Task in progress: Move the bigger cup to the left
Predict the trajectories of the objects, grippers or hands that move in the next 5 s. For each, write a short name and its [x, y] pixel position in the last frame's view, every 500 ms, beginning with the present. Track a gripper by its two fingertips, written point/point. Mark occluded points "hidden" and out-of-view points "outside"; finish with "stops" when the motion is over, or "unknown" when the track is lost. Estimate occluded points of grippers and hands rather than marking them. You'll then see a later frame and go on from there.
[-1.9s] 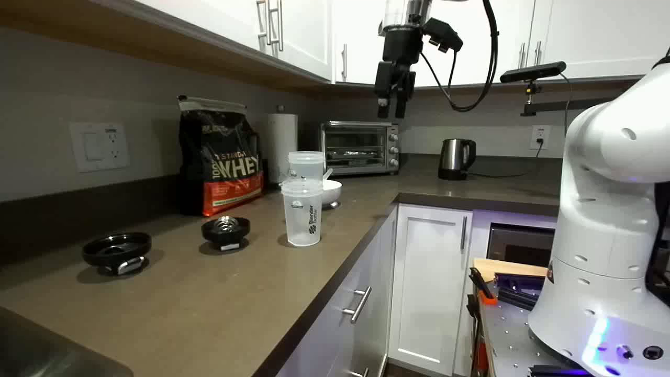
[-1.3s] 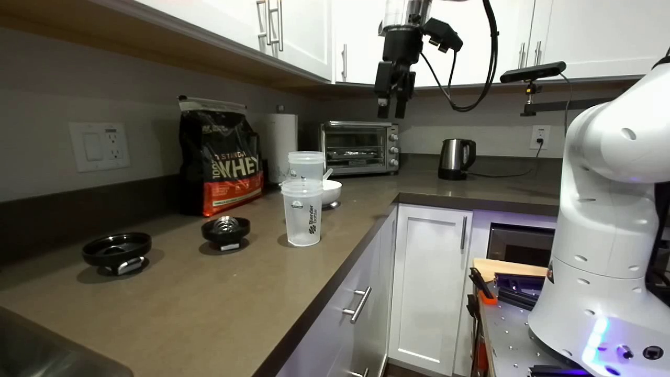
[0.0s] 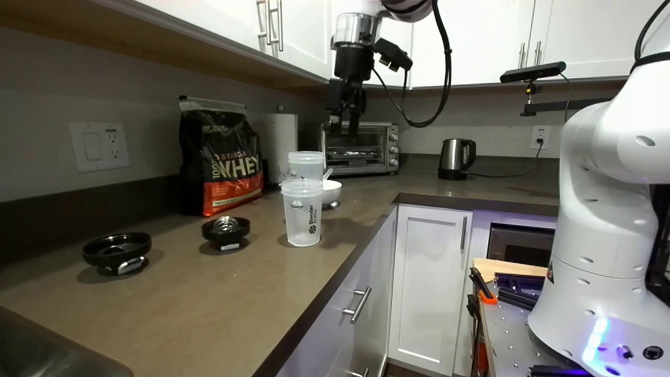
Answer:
gripper: [352, 134]/[335, 136] [326, 136]/[308, 139] [317, 144]/[300, 146] [312, 153]/[296, 155] [308, 157]/[291, 160] [304, 163]/[291, 166] [303, 163]/[291, 165] [303, 165]/[295, 167] [302, 167]/[299, 167] [300, 165]/[299, 166] [300, 160]/[298, 160]

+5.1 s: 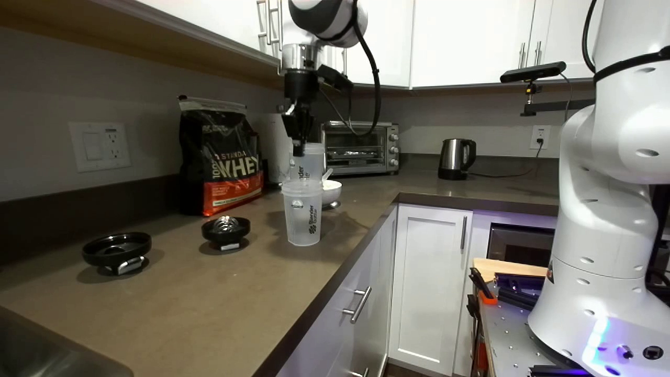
tall translucent shaker cup: [307, 181] [309, 164] [307, 148] [306, 132] [303, 122] [290, 110] [280, 124] [270, 138] [272, 167] [272, 193] [271, 212]
gripper: [300, 157]/[298, 157] [303, 139]/[302, 139] [305, 118]/[304, 118] [303, 107]/[302, 107] [301, 96]/[300, 97] [289, 80]/[288, 80] [273, 84]/[273, 83] [270, 101]/[270, 101] [273, 130]/[273, 130] [272, 156]/[272, 156] [269, 177]/[269, 178]

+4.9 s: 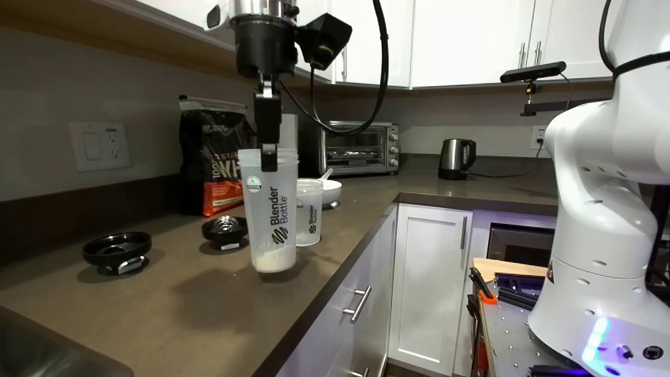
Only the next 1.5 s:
tall translucent shaker cup: [271, 208] [271, 223] stops
gripper: [270, 171]/[270, 171] [270, 188]/[270, 190] [270, 186]/[271, 191] [273, 167]/[275, 173]

